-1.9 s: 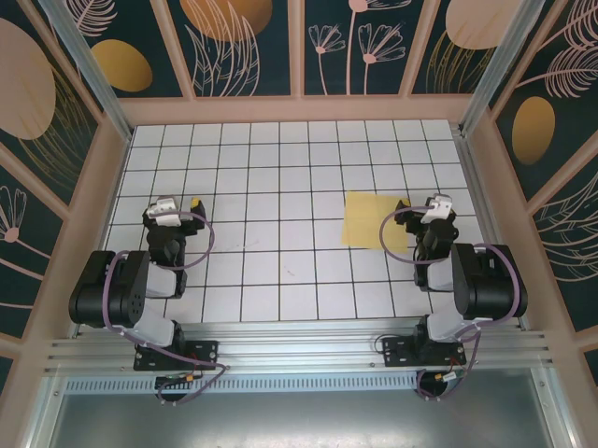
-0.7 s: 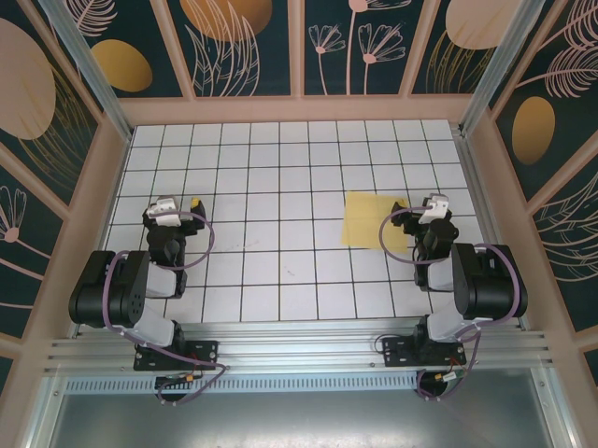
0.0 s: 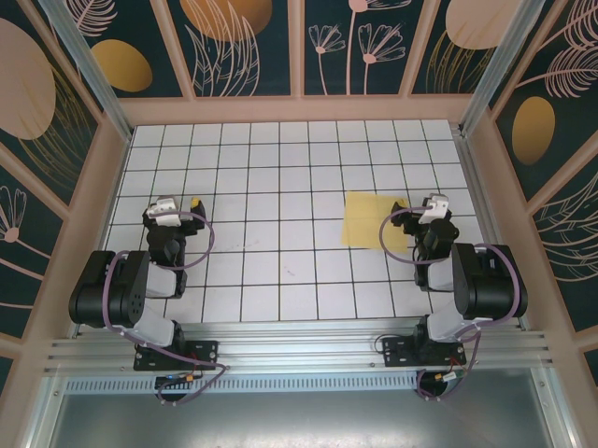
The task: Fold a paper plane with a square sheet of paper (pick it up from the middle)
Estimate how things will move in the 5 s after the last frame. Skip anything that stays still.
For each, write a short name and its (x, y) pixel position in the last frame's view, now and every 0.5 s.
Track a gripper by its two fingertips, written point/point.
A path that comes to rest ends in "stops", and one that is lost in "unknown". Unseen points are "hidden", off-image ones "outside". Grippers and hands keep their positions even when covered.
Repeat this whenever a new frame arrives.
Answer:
yellow paper sheet: (376, 221) (376, 221) (376, 221) (376, 221) (366, 224) (349, 231) (342, 238) (335, 245) stops
robot's left gripper: (160, 204)/(193, 199) (159, 205)/(192, 201) (141, 193)/(174, 182) (177, 201)/(198, 190) (197, 223)/(215, 209) (194, 227)/(216, 215) (199, 233)/(220, 223) (208, 241)/(226, 230) (234, 249)/(254, 240) (247, 244)/(270, 235) (248, 243)/(271, 234)
robot's right gripper: (402, 200)/(433, 204) (404, 187)/(435, 192) (389, 188)/(412, 200) (358, 212)/(380, 222) (349, 208)/(369, 215) (315, 228)/(337, 232) (325, 230)/(348, 235) (328, 234)/(350, 239) (324, 230)/(351, 233) (318, 246)/(349, 246) (317, 246)/(348, 246)

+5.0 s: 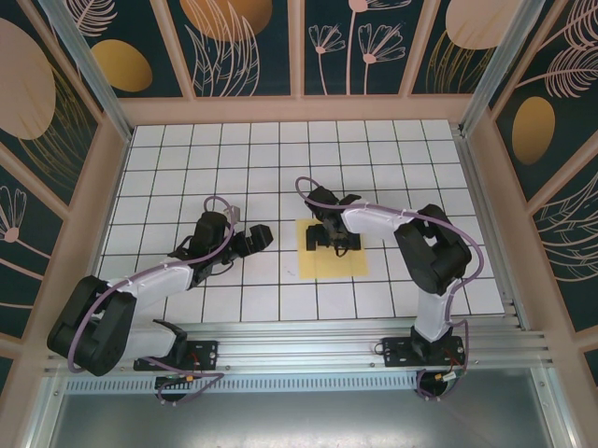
yellow paper sheet: (332, 247) (332, 247) (332, 247) (332, 247) (330, 246) (327, 243) (320, 237) (331, 240) (339, 247) stops
robot's left gripper: (248, 243)/(271, 234) (248, 242)/(270, 233) (248, 241)/(270, 233) (247, 242)/(270, 233) (247, 242)/(270, 233) (246, 241)/(269, 232) (245, 235)/(268, 227) (269, 240)/(281, 236) (294, 237)/(301, 235) (303, 239)/(310, 237) (302, 240)/(310, 238)
robot's right gripper: (317, 246)/(348, 246) (319, 246)/(346, 245) (319, 245)/(345, 244) (314, 243)/(345, 239) (315, 244)/(340, 240) (314, 236)/(330, 234) (308, 223)/(321, 227) (335, 233)/(352, 241) (344, 242)/(359, 247) stops

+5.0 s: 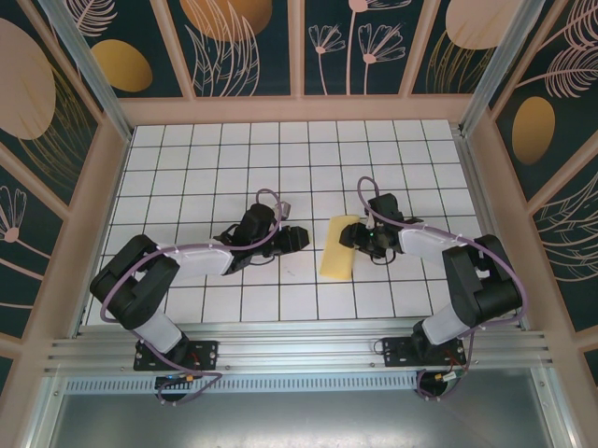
robot's left gripper: (302, 240)/(310, 238) (303, 239)/(310, 238) (303, 240)/(310, 238) (304, 240)/(311, 238) (306, 238)/(312, 236) (307, 237)/(313, 236) (308, 238)/(314, 236) (313, 238)/(318, 237) (313, 240)/(317, 238) (324, 241)/(324, 241) (329, 243)/(329, 243)

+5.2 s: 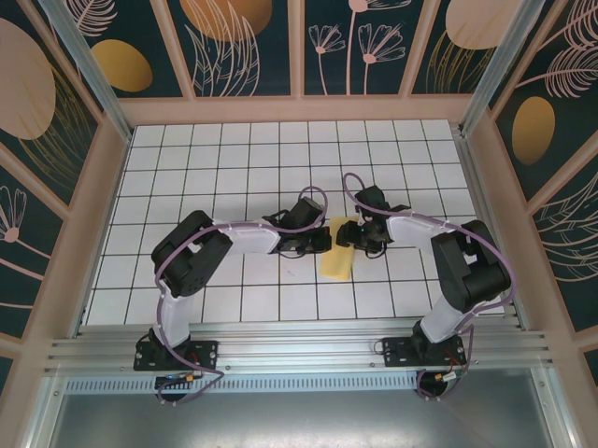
robot's left gripper: (329, 245)/(329, 245) (326, 244)/(326, 244) (327, 244)/(327, 244) (327, 244)/(327, 244) (322, 218)/(325, 217) (326, 233)/(326, 233) (330, 239)/(330, 239) stops
robot's right gripper: (342, 243)/(359, 247) (342, 243)/(359, 247) (342, 242)/(359, 246) (343, 243)/(359, 246) (343, 243)/(359, 246) (343, 244)/(359, 247) (343, 244)/(359, 247) (341, 243)/(359, 246) (348, 230)/(354, 232) (346, 253)/(349, 255) (346, 252)/(351, 255)

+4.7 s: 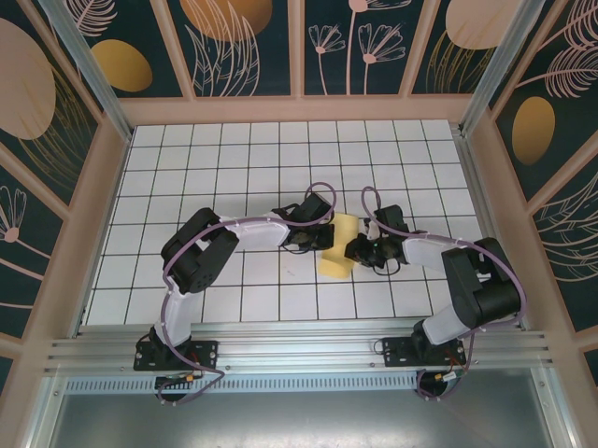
robot's right gripper: (346, 255)/(350, 257) (343, 249)/(347, 250) (344, 263)/(348, 265) (341, 271)/(345, 273) (340, 271)/(344, 273) (344, 269)/(349, 271) (351, 251)/(355, 254) (350, 238)/(355, 241) (352, 242)/(357, 244) (351, 230)/(355, 232) (351, 231)/(356, 234)

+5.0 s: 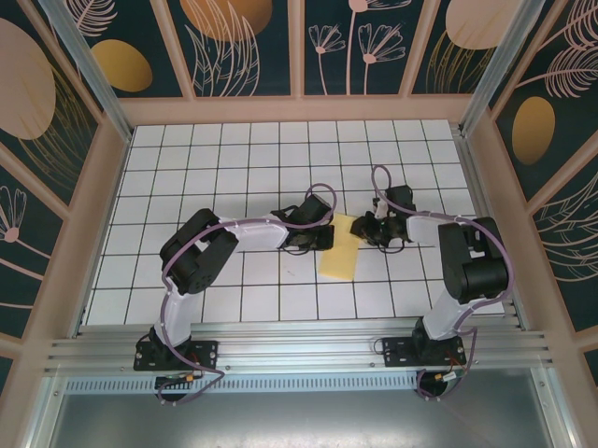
robot's left gripper: (328, 243)/(328, 243) (328, 243)/(328, 243) (328, 243)/(328, 243) (328, 243)/(328, 243) (327, 243)/(327, 243) (313, 236)/(323, 235) (293, 243)/(305, 241) (294, 241)/(307, 238) (296, 242)/(308, 239) (301, 243)/(313, 240) (302, 247)/(314, 243)
robot's right gripper: (351, 232)/(356, 235) (350, 226)/(355, 229) (352, 219)/(356, 222) (353, 216)/(358, 219) (356, 217)/(360, 220) (353, 227)/(362, 231) (347, 243)/(358, 247) (336, 242)/(347, 245) (336, 235)/(347, 238) (336, 245)/(347, 249) (337, 242)/(347, 246)

